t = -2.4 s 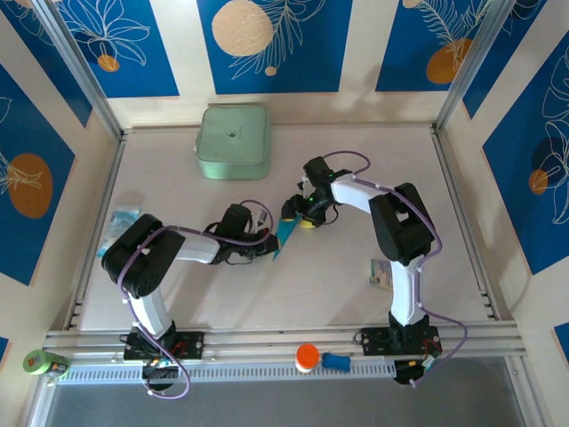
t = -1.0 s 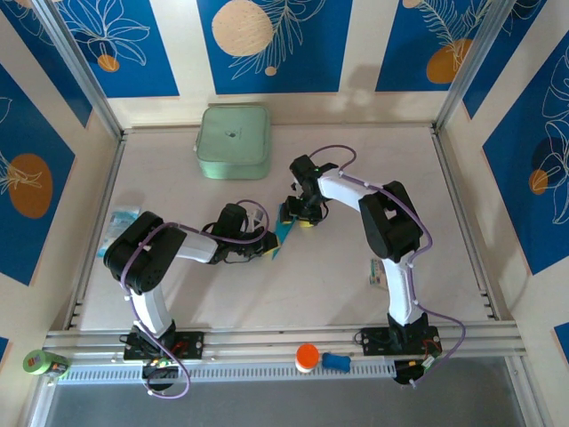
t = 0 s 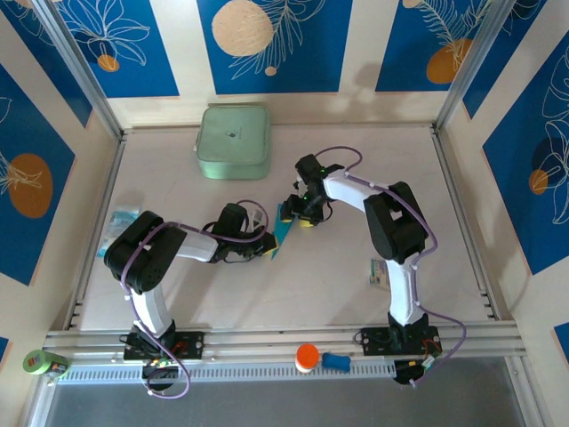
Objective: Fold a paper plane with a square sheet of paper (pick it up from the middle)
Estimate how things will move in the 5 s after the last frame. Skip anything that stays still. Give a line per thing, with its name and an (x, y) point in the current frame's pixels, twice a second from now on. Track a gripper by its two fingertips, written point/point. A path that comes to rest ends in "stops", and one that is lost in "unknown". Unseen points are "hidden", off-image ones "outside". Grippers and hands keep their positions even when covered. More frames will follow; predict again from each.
robot's left gripper: (277, 246)/(277, 245) (277, 246)/(277, 245) (277, 246)/(277, 245) (277, 246)/(277, 245) (277, 246)/(277, 246) (277, 246)/(277, 245) (272, 249)/(274, 248) (271, 252)/(272, 251) (265, 242)/(268, 241) (278, 243)/(279, 242) (278, 247)/(279, 247)
robot's right gripper: (286, 222)/(301, 224) (282, 221)/(290, 223) (277, 230)/(281, 231) stops

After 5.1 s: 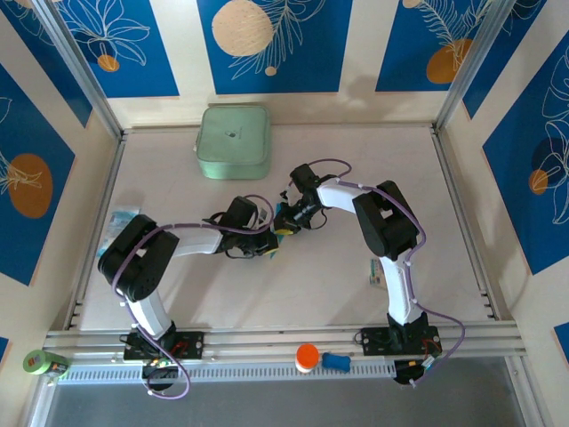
robot's left gripper: (278, 248)/(278, 247) (276, 250)/(277, 249) (276, 251)/(276, 251) (271, 259)/(271, 259) (272, 251)/(272, 251) (275, 246)/(275, 246) (273, 247)/(274, 247) (274, 247)/(275, 247) (280, 239)/(281, 239) stops
robot's right gripper: (277, 232)/(279, 233) (277, 233)/(279, 233) (277, 233)/(279, 233) (277, 233)/(279, 233) (277, 233)/(279, 233) (277, 233)/(279, 233) (279, 224)/(281, 225) (280, 225)/(282, 226) (281, 226)/(282, 226) (281, 223)/(283, 224) (285, 220)/(286, 220)

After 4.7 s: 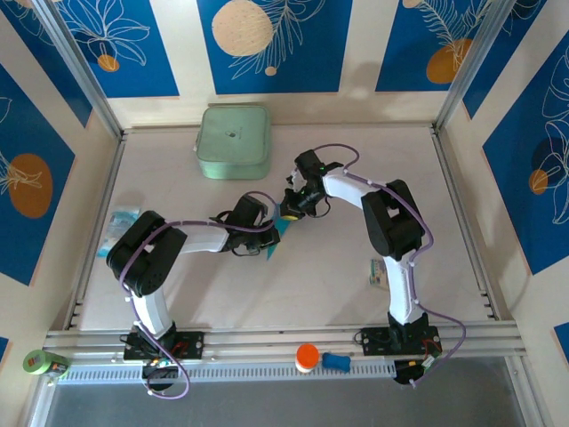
robot's left gripper: (278, 241)/(278, 241) (279, 238)/(280, 238) (275, 238)/(275, 238) (274, 238)/(274, 238) (274, 239)/(275, 239) (274, 239)/(274, 239) (275, 240)/(275, 239) (276, 240)/(276, 240) (283, 234)/(283, 234) (282, 240)/(283, 240) (272, 257)/(272, 257)
robot's right gripper: (283, 217)/(284, 218) (285, 221)/(286, 221) (285, 221)/(286, 221) (302, 206)/(303, 206) (294, 208)/(295, 208) (285, 222)/(286, 223) (309, 196)/(309, 196) (283, 215)/(283, 215) (285, 222)/(285, 222) stops

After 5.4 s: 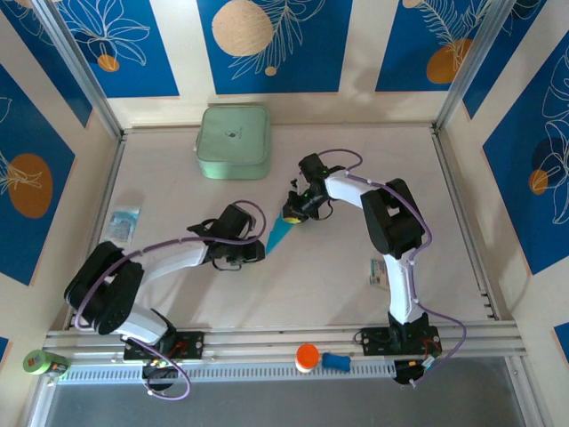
blue paper plane: (282, 228) (283, 226) (283, 225) (284, 224) (284, 224) (278, 226) (271, 227) (265, 229) stops
robot's left gripper: (257, 256)/(262, 255) (217, 230)/(244, 223) (200, 224)/(230, 216) (198, 226)/(228, 218) (198, 226)/(228, 218) (197, 225)/(226, 217) (208, 230)/(233, 218) (234, 233)/(244, 224) (244, 230)/(252, 222) (249, 229)/(251, 227) (242, 235)/(242, 235)
robot's right gripper: (285, 220)/(287, 220) (281, 212)/(295, 214) (272, 217)/(290, 221) (281, 222)/(296, 225) (289, 224)/(294, 225) (293, 226)/(293, 226) (270, 216)/(270, 216) (272, 228)/(272, 228) (273, 228)/(273, 228) (274, 229)/(274, 229) (281, 232)/(281, 232)

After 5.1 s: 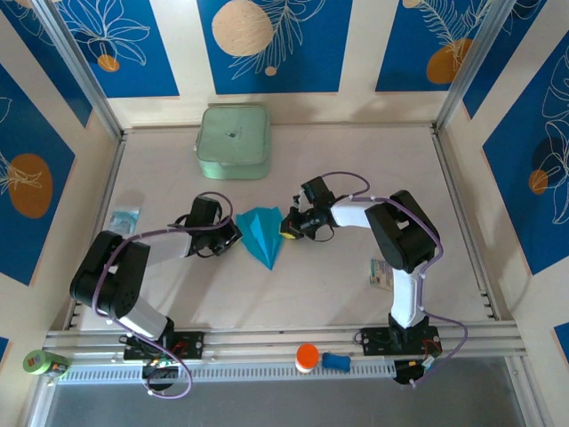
robot's left gripper: (241, 237)/(241, 236) (240, 235)/(244, 232) (249, 241)/(258, 234) (255, 248)/(265, 241) (247, 244)/(260, 238) (256, 244)/(265, 240) (266, 247)/(276, 243) (265, 245)/(275, 242) (264, 246)/(273, 244) (263, 246)/(270, 245) (264, 245)/(267, 244)

